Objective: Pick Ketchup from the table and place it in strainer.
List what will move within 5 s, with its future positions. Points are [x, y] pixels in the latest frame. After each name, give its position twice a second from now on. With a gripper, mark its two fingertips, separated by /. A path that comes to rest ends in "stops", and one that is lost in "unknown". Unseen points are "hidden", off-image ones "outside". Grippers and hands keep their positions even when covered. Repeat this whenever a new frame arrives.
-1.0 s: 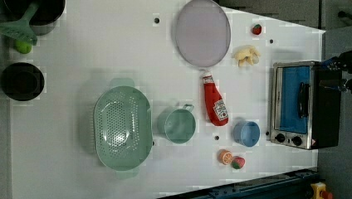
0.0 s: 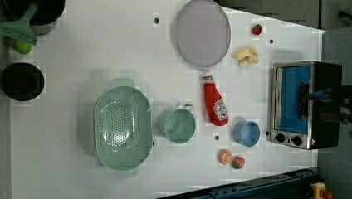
red ketchup bottle: [215, 102] [215, 102] [215, 102] [215, 102] [218, 101] [223, 98] [238, 95] [253, 90] [216, 104] [152, 130] [136, 127]
black robot gripper: [320, 116]/[303, 97] [260, 111]/[254, 112] [250, 108]/[244, 107] [230, 110]/[224, 110] [212, 116]/[208, 117] [212, 115]/[209, 115] [228, 113]/[224, 113] [238, 112]/[234, 111] [197, 126]/[192, 126] [133, 151]/[129, 153] [123, 147]/[119, 149]

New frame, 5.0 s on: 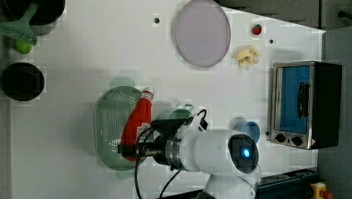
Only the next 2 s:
red ketchup bottle: [137, 127] [120, 128] stops
black robot gripper: [122, 148]/[118, 150] [130, 135]/[124, 137] [184, 102]/[179, 101] [270, 107]/[261, 94] [335, 119]/[322, 95]

